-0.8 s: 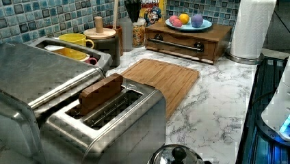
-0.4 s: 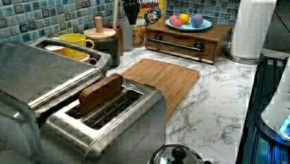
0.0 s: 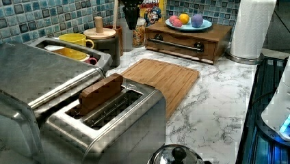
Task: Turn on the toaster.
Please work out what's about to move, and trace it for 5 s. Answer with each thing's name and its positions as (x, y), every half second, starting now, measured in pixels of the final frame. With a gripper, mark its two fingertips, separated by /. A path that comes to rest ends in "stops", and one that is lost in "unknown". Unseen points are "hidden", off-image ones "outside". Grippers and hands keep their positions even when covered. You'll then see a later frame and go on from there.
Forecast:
brown toast slice: (101, 96) (101, 96) (101, 96) (101, 96) (101, 96) (101, 96) (101, 100) (100, 107) (100, 110) stops
black robot gripper: (130, 29)/(134, 29) (134, 45)/(137, 45) (147, 64)/(151, 63) (150, 73)/(155, 72) (148, 75)/(152, 75) (146, 80)/(150, 79) (147, 91)/(150, 90) (145, 102)/(149, 101) (143, 107)/(147, 107) stops

